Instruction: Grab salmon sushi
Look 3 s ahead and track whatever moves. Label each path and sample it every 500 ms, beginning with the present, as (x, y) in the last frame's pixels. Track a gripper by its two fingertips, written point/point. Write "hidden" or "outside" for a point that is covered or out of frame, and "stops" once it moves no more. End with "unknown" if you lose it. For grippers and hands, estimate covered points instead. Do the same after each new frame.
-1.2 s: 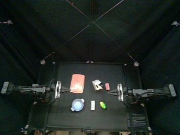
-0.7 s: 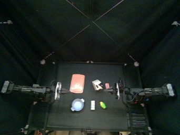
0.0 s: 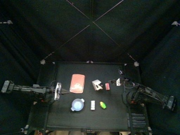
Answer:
robot's right gripper: (109, 81)/(109, 81) (115, 82)/(115, 82) (111, 85)/(111, 85) (108, 86)/(111, 85) (106, 87)/(111, 85) stops

